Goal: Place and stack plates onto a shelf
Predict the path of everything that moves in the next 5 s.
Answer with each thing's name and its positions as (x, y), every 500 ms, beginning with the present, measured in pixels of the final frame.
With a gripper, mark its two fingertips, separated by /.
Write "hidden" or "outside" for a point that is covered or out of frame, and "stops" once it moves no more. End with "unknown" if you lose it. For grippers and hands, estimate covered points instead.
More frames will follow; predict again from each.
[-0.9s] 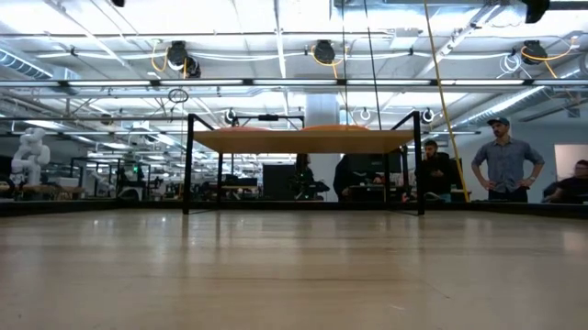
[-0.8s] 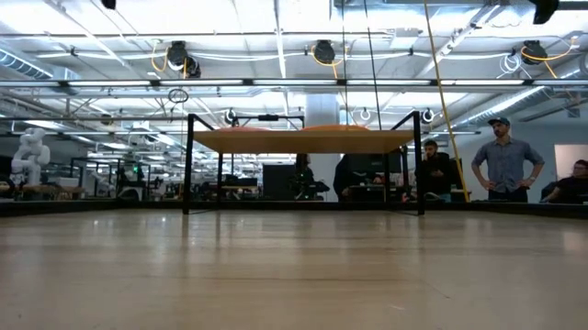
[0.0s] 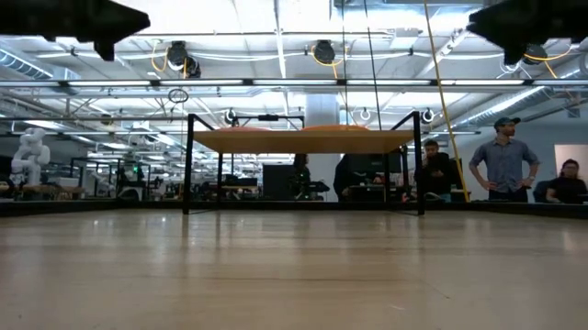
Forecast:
robot's left gripper: (152, 24)/(150, 19) (158, 48)/(155, 43) (160, 74)/(158, 69) (161, 86)/(158, 82) (159, 89)/(159, 88) stops
robot's right gripper: (470, 18)/(466, 27) (450, 58)/(447, 66) (449, 65)/(446, 73) (448, 76)/(445, 84) (448, 88)/(446, 91) stops

